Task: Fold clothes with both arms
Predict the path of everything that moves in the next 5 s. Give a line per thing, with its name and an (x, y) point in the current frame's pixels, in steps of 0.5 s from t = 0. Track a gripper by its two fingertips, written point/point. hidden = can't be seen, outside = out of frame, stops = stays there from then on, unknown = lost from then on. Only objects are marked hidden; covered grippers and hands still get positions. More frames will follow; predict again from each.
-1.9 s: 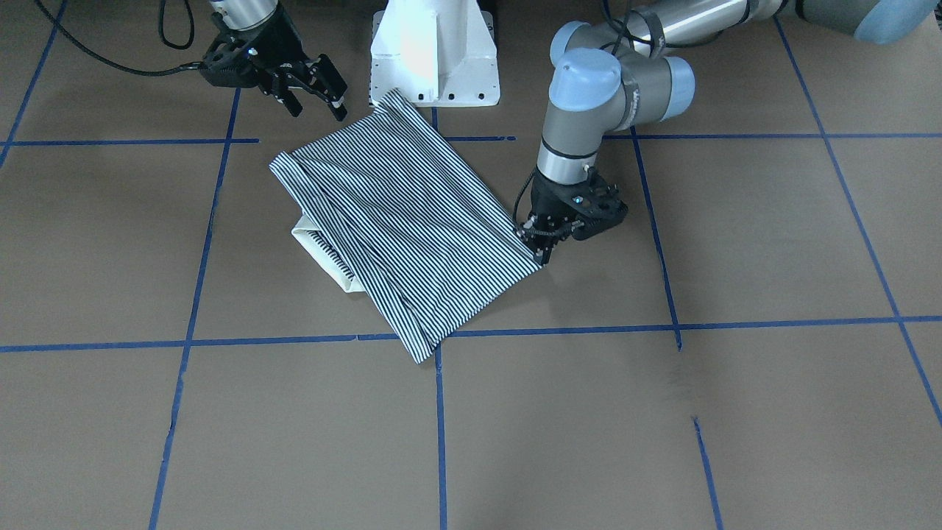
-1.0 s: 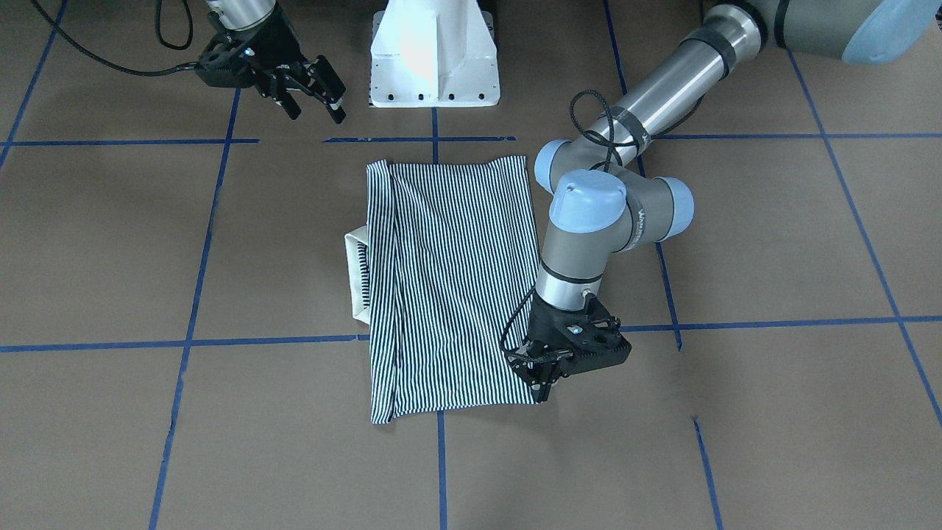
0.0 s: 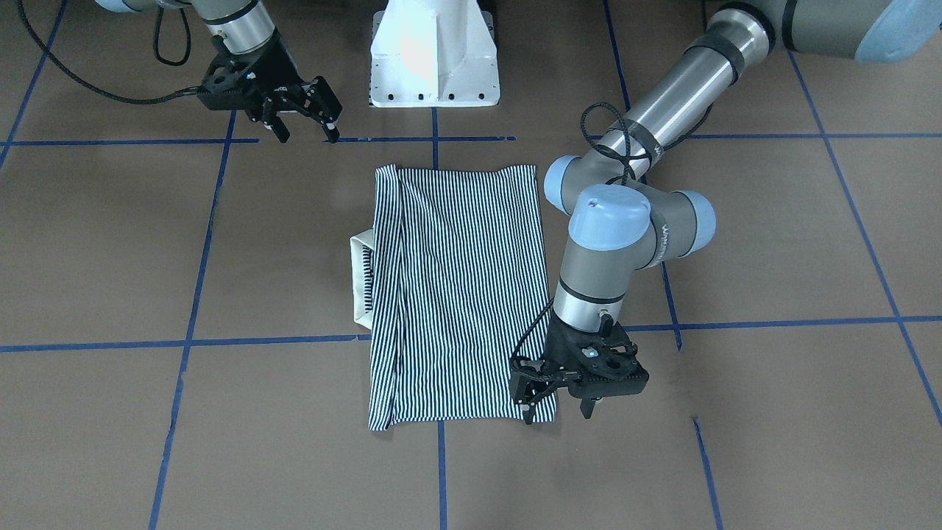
robot's left gripper: (589, 400)/(531, 403) (619, 341)/(561, 342) (627, 330)/(570, 330) (627, 330)/(570, 331) (627, 330)/(570, 331) (627, 330)/(570, 331) (626, 330)/(569, 331) (624, 330)/(567, 331) (623, 332)/(568, 335) stops
robot's right gripper: (346, 149)/(297, 151) (388, 155)/(336, 160) (411, 158)/(371, 168) (410, 167)/(384, 176) (411, 172)/(388, 181) (408, 173)/(386, 182) (397, 178)/(397, 178) (388, 184)/(388, 184) (373, 178)/(373, 178) (361, 171)/(361, 171) (364, 179)/(346, 182)

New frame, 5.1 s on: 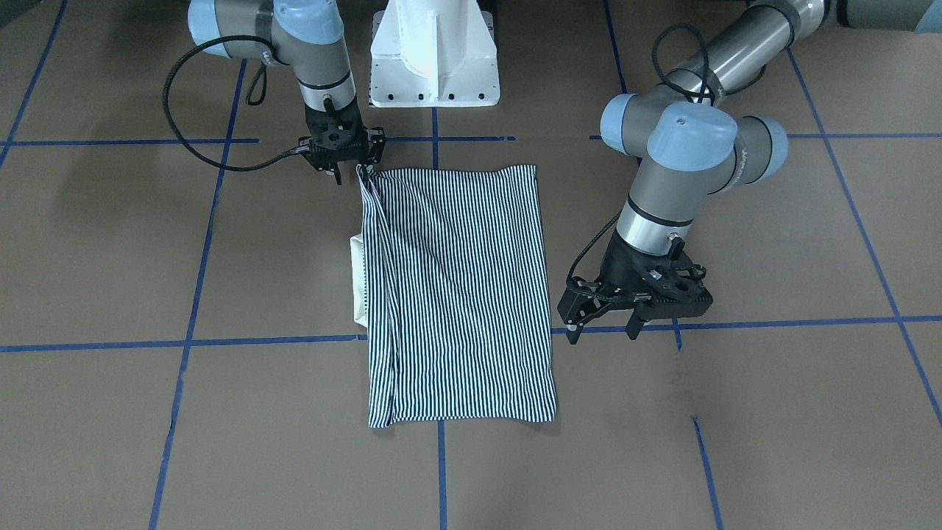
robot's right gripper: (365, 182)/(342, 185) (395, 203)/(346, 215) (392, 211)/(345, 221) (384, 209)/(337, 218) (368, 209)/(320, 218) (310, 201)/(258, 212) (374, 244)/(321, 256) (402, 270)/(352, 281) (398, 269)/(350, 280) (389, 267)/(341, 278) (370, 275)/(320, 286)

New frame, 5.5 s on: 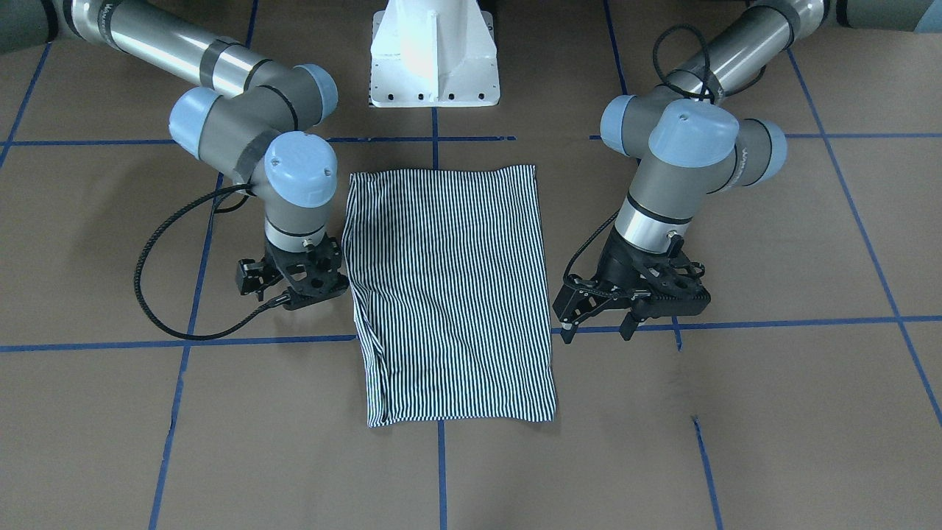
robot's left gripper: (620, 338)/(566, 339) (619, 338)/(564, 339) (619, 334)/(565, 335) (619, 330)/(565, 331) (620, 330)/(566, 331) (616, 326)/(562, 326) (596, 246)/(547, 253) (549, 173)/(511, 193) (540, 158)/(508, 180) (542, 164)/(512, 186) (540, 167)/(514, 186)
robot's right gripper: (309, 285)/(255, 301) (333, 313)/(276, 331) (387, 357)/(330, 376) (394, 367)/(340, 386) (369, 377)/(314, 396) (333, 376)/(274, 399) (342, 289)/(279, 301) (340, 247)/(281, 248) (352, 230)/(295, 229) stops

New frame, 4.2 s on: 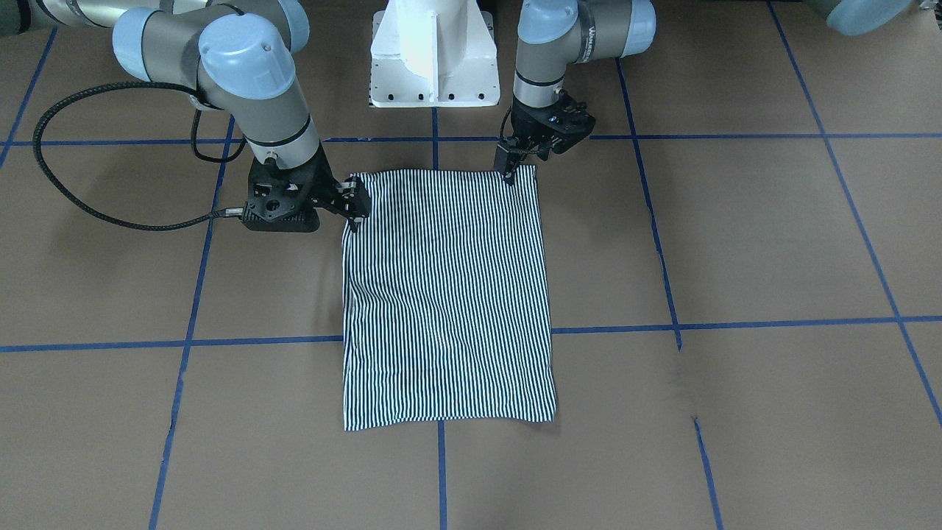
robot's left gripper: (541, 162)/(509, 183) (543, 165)/(513, 186) (537, 169)/(514, 184) (523, 175)/(522, 176) stops
robot's right gripper: (355, 229)/(298, 227) (358, 227)/(301, 226) (357, 227)/(300, 225) (356, 227)/(300, 225) (387, 200)/(337, 188) (418, 167)/(379, 147) (428, 172)/(395, 147) (432, 189)/(399, 165) (425, 193)/(394, 168) (420, 191)/(399, 173) (411, 185)/(409, 183)

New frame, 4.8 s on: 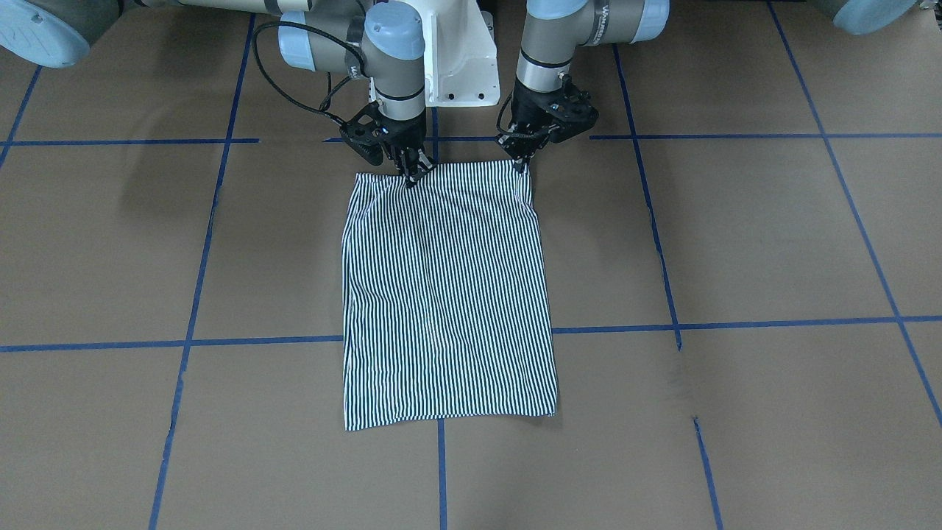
striped shirt: (447, 294) (449, 280) (451, 265) (453, 253) (455, 250) (455, 257) (454, 282) (454, 308) (453, 318) stops
robot's left gripper: (520, 171)/(519, 171) (520, 171)/(519, 171) (512, 155)/(511, 156) (519, 124)/(518, 124) (519, 132)/(518, 132) (523, 156)/(522, 156) (558, 241)/(557, 241) (597, 309)/(570, 320) (611, 307)/(567, 326) (655, 313)/(609, 332) (679, 309)/(631, 326)
robot's right gripper: (412, 186)/(406, 181) (415, 184)/(413, 182) (416, 170)/(414, 169) (417, 145)/(415, 143) (423, 149)/(421, 148) (427, 166)/(425, 165) (435, 251)/(432, 251) (449, 348)/(430, 347) (466, 359)/(409, 356) (475, 352)/(416, 354) (455, 345)/(402, 357)

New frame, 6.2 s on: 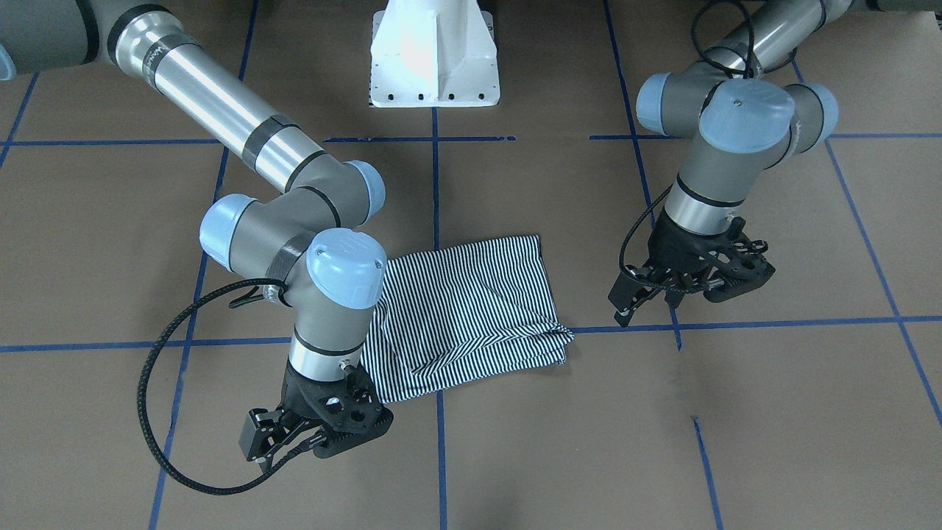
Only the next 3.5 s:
robot's left gripper: (667, 306)/(621, 322) (605, 314)/(561, 332) (528, 299)/(482, 314) (513, 315)/(467, 330) (517, 330)/(472, 344) (538, 359)/(491, 371) (549, 383)/(499, 393) (632, 393)/(577, 398)
robot's right gripper: (333, 445)/(269, 470) (329, 436)/(259, 467) (309, 434)/(236, 465) (299, 435)/(225, 465) (272, 433)/(196, 463) (270, 424)/(196, 454) (241, 423)/(165, 452) (115, 422)/(33, 445)

